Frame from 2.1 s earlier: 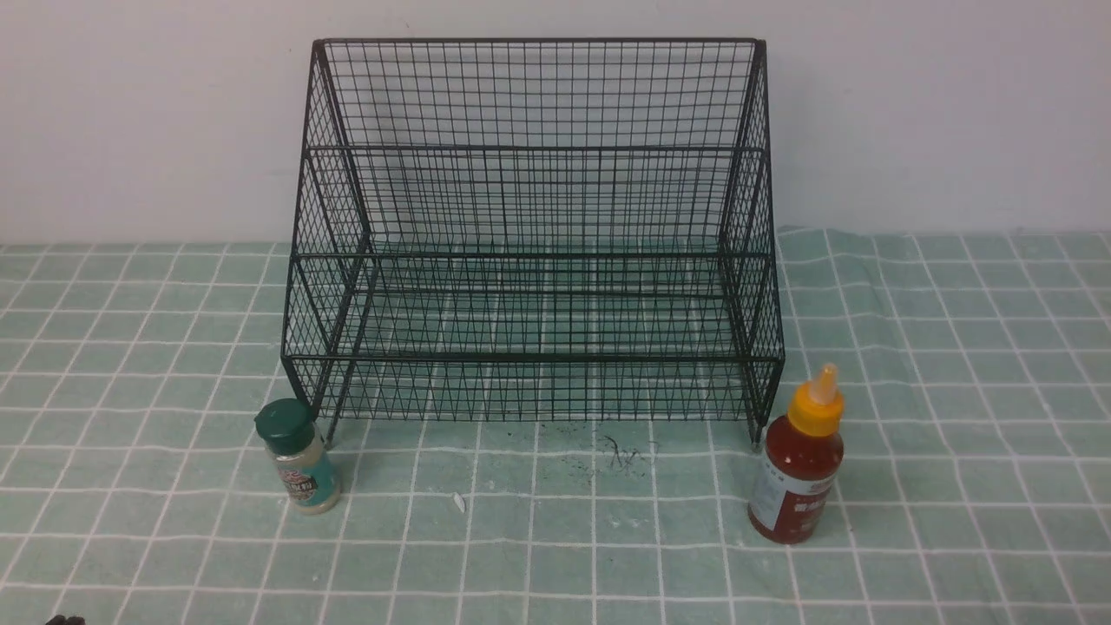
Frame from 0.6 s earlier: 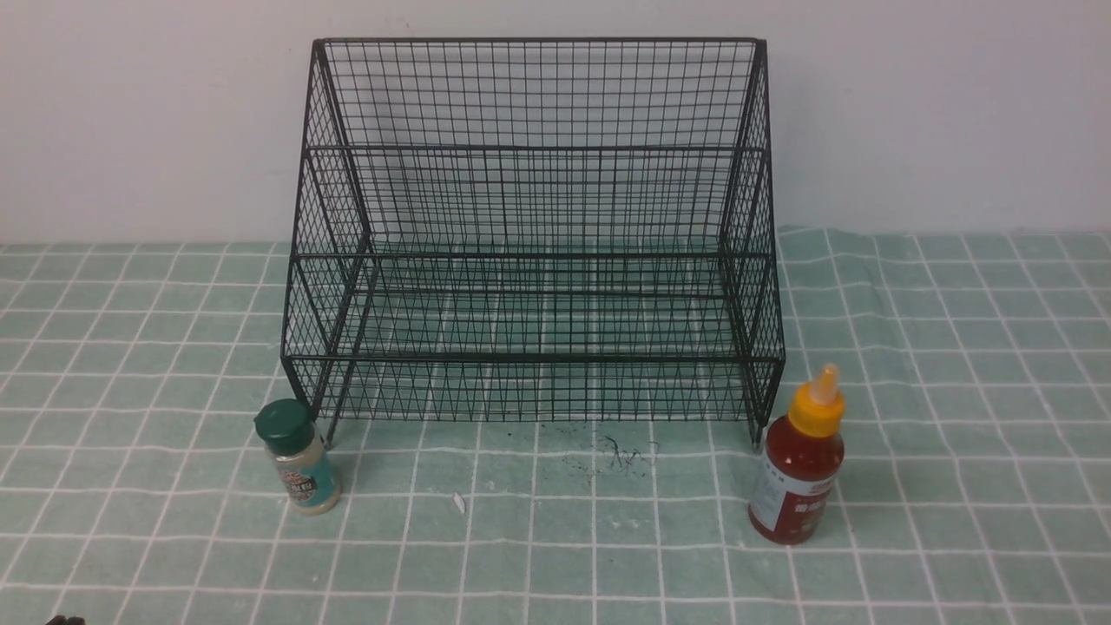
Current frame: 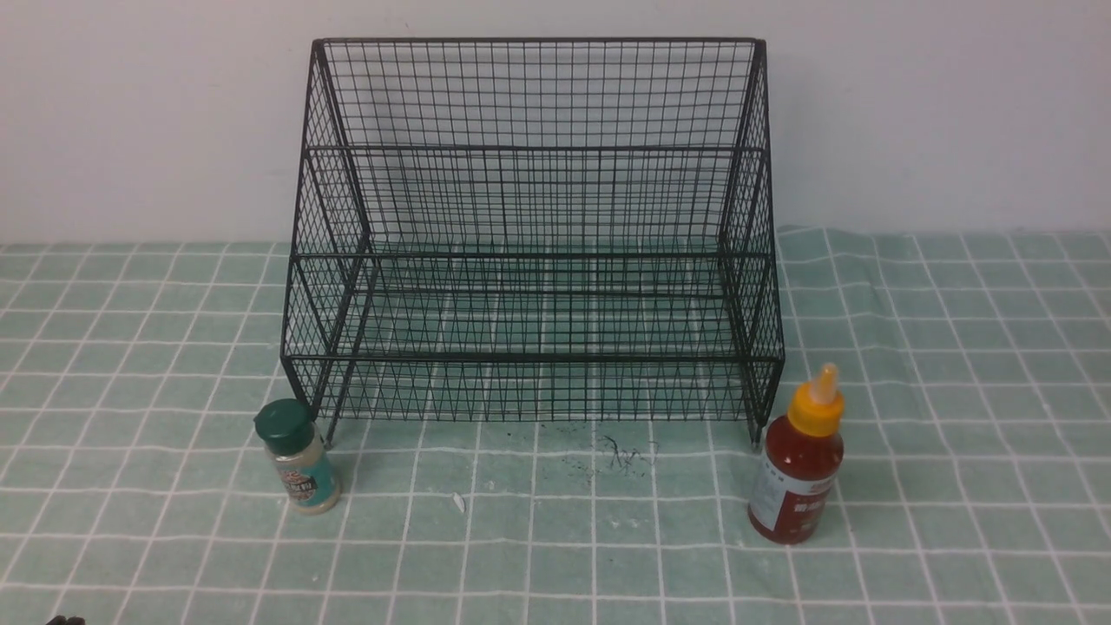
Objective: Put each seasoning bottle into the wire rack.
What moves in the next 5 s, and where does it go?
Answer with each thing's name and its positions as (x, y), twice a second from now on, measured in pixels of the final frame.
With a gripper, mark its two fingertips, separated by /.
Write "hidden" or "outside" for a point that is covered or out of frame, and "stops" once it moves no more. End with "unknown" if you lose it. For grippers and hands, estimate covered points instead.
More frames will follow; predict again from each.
red sauce bottle with yellow cap: (799, 465) (799, 465) (799, 465) (786, 444) (673, 246) (658, 323) stops
robot's right gripper: outside (883, 340)/(902, 335) (767, 426)/(846, 400) (780, 398)/(822, 383) (665, 200)/(706, 184) (634, 289)/(671, 275) (652, 234)/(724, 210) (1027, 32)/(1030, 31) (1073, 390)/(1073, 390) outside outside

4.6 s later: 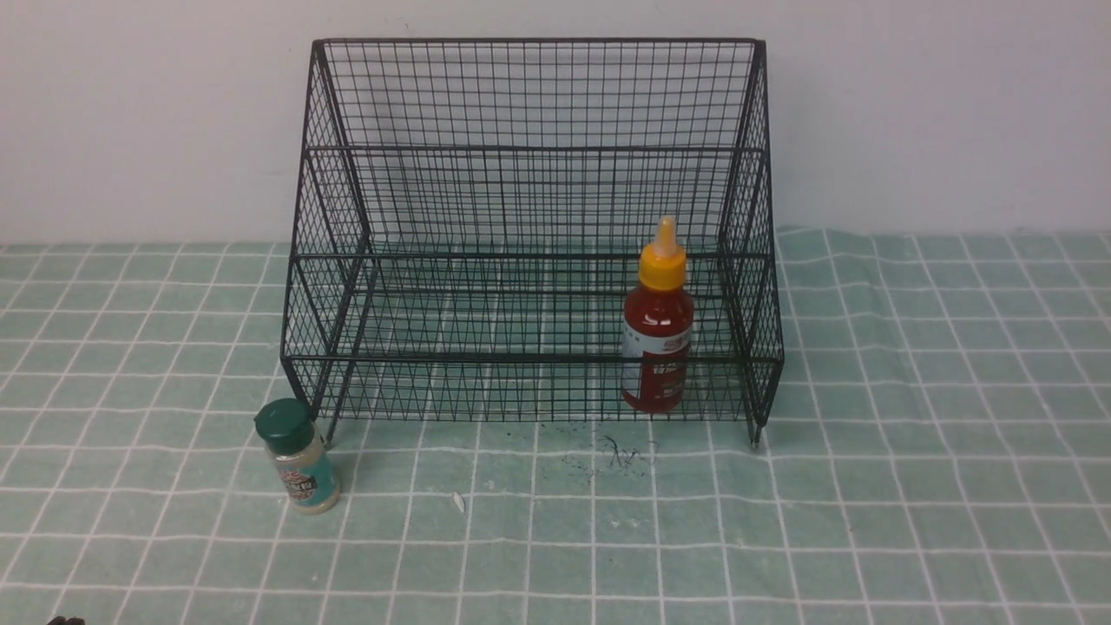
small seasoning jar with green cap: (299, 457) (299, 457) (299, 457) (299, 457) (299, 457) (299, 457) (299, 457) (299, 457) (288, 463) (283, 315) (324, 305)
robot's left gripper: outside outside outside outside outside (145, 440)/(145, 440) (260, 432)/(260, 432) (253, 385)/(328, 406) (284, 439)/(327, 449) (217, 257)/(272, 270) (346, 283)/(392, 292)

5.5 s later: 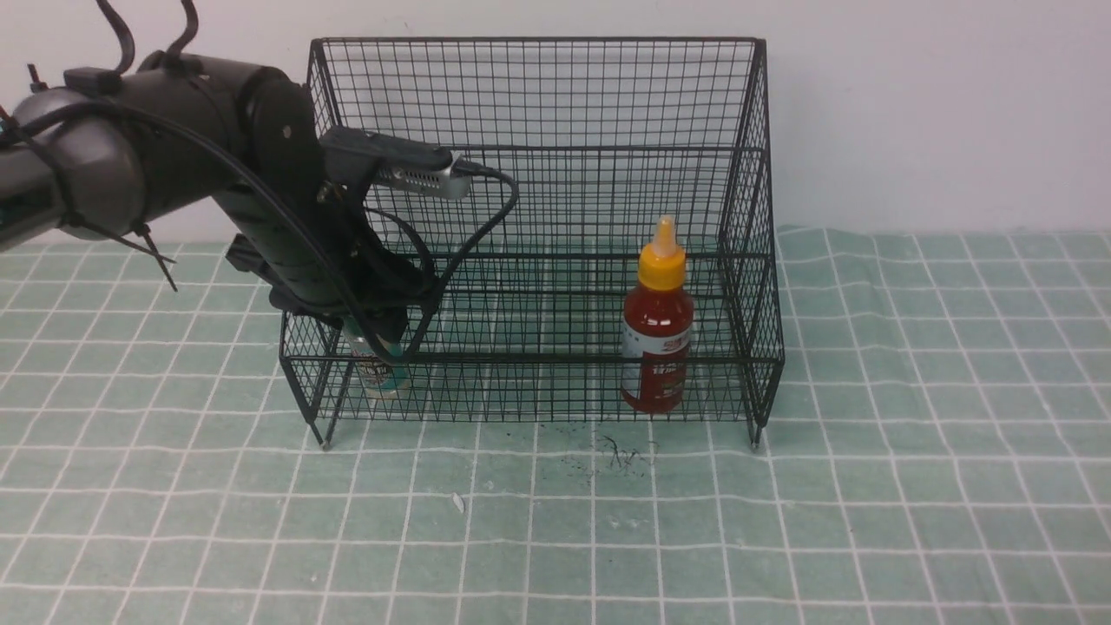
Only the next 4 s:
robot's left gripper: (365, 324)/(408, 333) (333, 223)/(383, 232) (122, 134)/(122, 134) (58, 350)/(58, 350) (40, 410)/(40, 410) outside stops

